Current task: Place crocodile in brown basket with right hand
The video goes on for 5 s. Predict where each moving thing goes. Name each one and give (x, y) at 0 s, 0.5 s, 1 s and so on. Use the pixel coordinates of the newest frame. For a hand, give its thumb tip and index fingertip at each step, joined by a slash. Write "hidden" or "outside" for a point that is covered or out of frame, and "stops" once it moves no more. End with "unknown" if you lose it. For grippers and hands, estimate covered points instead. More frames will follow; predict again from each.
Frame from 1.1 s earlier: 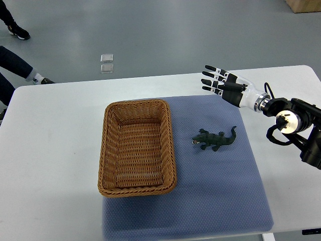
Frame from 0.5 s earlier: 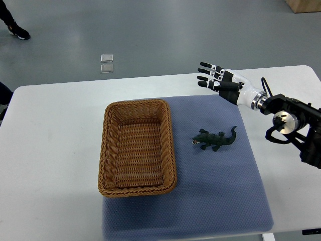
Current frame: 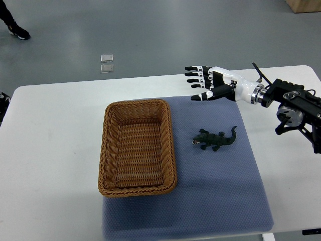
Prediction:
dark green toy crocodile: (215, 139) (215, 139) (215, 139) (215, 139) (215, 139) (214, 139) (212, 139) (211, 135) (210, 119) (174, 107) (136, 124)
white and black robot hand: (192, 98)/(186, 69) (202, 127)/(178, 95) (214, 136)/(184, 112) (226, 145)/(191, 129) (229, 149)/(195, 133) (225, 149)/(192, 134) (221, 148)/(193, 135) (220, 144)/(192, 130) (218, 128)/(191, 113) (187, 115)/(158, 98) (153, 129)/(117, 120)

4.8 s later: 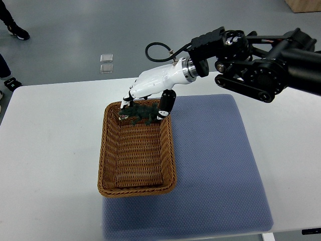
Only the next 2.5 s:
dark green toy crocodile: (141, 113) (129, 140) (132, 146) (134, 153) (135, 155) (135, 155)
white and black robot hand: (159, 118)/(122, 107) (144, 146)/(109, 137) (159, 121)/(136, 104) (175, 96)/(163, 70) (201, 81)/(191, 60) (220, 77)/(208, 63)

